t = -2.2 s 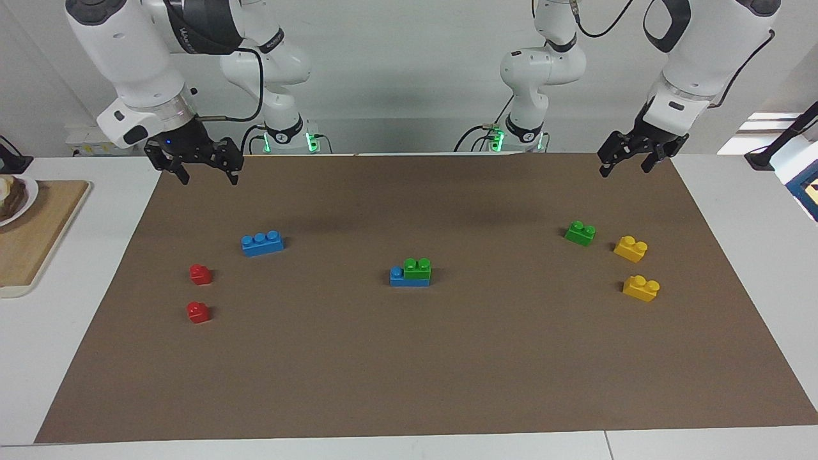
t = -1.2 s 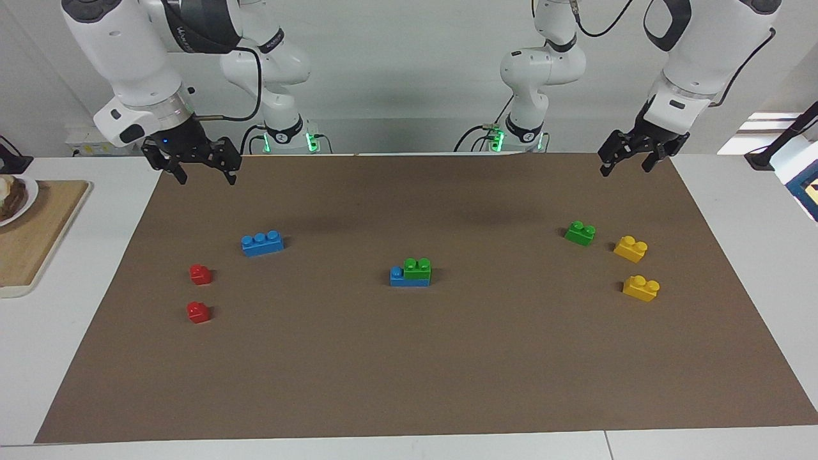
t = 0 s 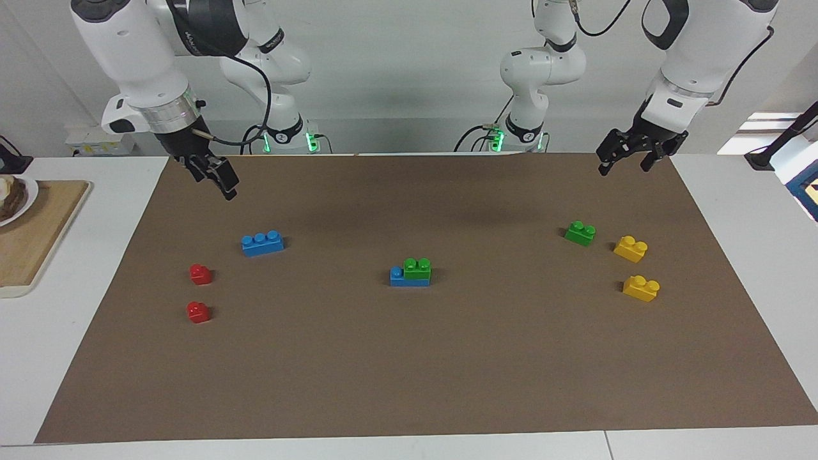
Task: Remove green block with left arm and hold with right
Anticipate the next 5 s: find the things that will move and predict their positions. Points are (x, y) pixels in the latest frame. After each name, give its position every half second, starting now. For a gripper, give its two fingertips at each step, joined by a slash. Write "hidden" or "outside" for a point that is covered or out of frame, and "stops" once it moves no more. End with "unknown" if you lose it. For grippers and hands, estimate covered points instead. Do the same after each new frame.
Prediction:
robot's left gripper: (605, 172)/(644, 167) (605, 172)/(644, 167) (607, 175)/(641, 165) (585, 189)/(596, 163) (553, 195)/(549, 167) (504, 209)/(496, 180) (462, 237)/(453, 207) (446, 256)/(436, 225) (436, 275)/(426, 244) (432, 278)/(421, 247) (431, 282)/(420, 252)
robot's right gripper: (203, 179)/(231, 197) (233, 175)/(247, 199) (249, 175)/(251, 203) (269, 192)/(271, 223) (293, 212)/(297, 245) (324, 229)/(329, 259) (341, 238)/(345, 267) (362, 249)/(365, 279) (379, 256)/(382, 284) (387, 258)/(390, 286) (395, 265)/(397, 293)

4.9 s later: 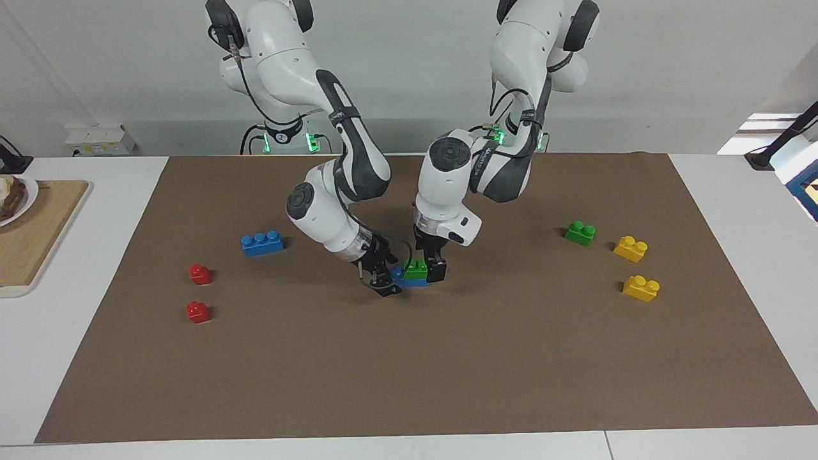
green toy brick: (417, 268) (417, 268) (418, 270) (419, 270) (420, 270) (436, 263) (467, 253) (532, 266) (582, 268) (593, 269) (589, 273)
long blue toy brick: (409, 277) (409, 277) (410, 277) (413, 281) (415, 280) (414, 280) (410, 282) (373, 289) (298, 294) (265, 291) (265, 287)
robot's left gripper: (431, 281)/(420, 251) (429, 282)/(418, 252) (428, 282)/(417, 253) (428, 281)/(419, 256) (428, 277)/(424, 266) (434, 262)/(430, 251) (472, 260)/(468, 249) (544, 277)/(542, 264) (590, 279)/(590, 268) (601, 278)/(603, 268) (593, 285)/(596, 275)
robot's right gripper: (395, 264)/(398, 291) (396, 272)/(397, 296) (398, 279)/(399, 290) (401, 279)/(402, 290) (402, 279)/(402, 290) (401, 280)/(402, 291) (400, 281)/(400, 292) (359, 292)/(359, 304) (285, 297)/(285, 309) (255, 293)/(256, 305) (254, 292)/(254, 303)

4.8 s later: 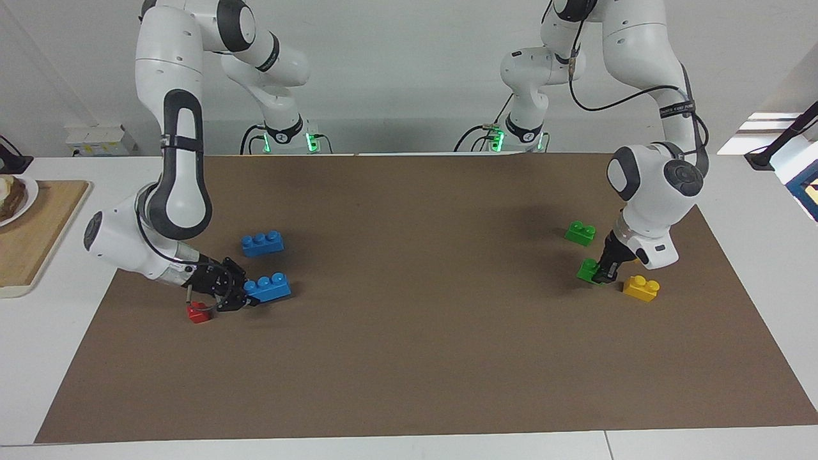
robot's left gripper: (595, 283)/(598, 273) (592, 286)/(596, 276) (588, 290)/(597, 274) (598, 286)/(614, 264) (612, 256)/(640, 242) (618, 205)/(654, 197) (618, 182)/(657, 176) stops
robot's right gripper: (256, 292)/(256, 303) (253, 293)/(253, 304) (254, 294)/(254, 305) (251, 286)/(250, 312) (231, 267)/(234, 292) (197, 236)/(214, 254) (200, 202)/(237, 209) (195, 199)/(239, 199) (186, 199)/(232, 199) stops

